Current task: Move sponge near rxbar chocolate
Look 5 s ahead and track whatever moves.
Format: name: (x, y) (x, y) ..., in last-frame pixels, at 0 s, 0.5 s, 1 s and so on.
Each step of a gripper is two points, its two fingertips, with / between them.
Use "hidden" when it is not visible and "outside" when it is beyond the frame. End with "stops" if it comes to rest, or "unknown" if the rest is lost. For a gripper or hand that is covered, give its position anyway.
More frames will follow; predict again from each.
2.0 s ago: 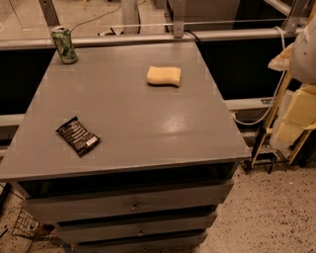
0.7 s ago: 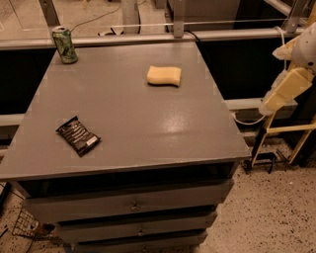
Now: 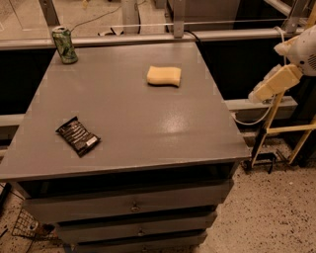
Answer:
robot gripper: (252, 99)/(275, 48) (233, 89)/(255, 42) (212, 82)/(236, 39) (191, 81)/(217, 44) (180, 84)/(207, 52) (173, 86)/(200, 56) (166, 86)/(194, 56) (164, 85)/(192, 56) (162, 84)/(191, 56) (161, 84)/(189, 57) (161, 85)/(188, 58)

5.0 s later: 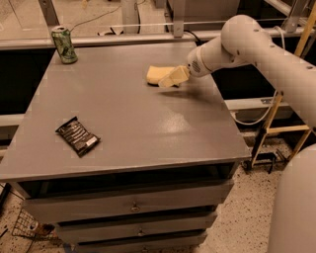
yellow sponge: (164, 76) (161, 74) (158, 71) (152, 70) (138, 72) (127, 84) (112, 99) (102, 106) (95, 109) stops
robot gripper: (161, 85)/(188, 58) (160, 81)/(179, 61) (160, 77)/(169, 63) (155, 75)/(158, 65) (142, 77)/(145, 65) (131, 88)/(132, 76) (117, 103)/(116, 90) (108, 109)/(106, 97) (101, 113)/(98, 100) stops

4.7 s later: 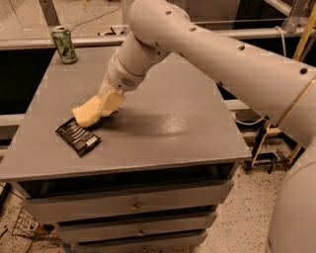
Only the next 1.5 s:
robot gripper: (100, 114)/(97, 101) (100, 112)/(96, 99) (102, 122)/(100, 79) (107, 127)/(104, 75)

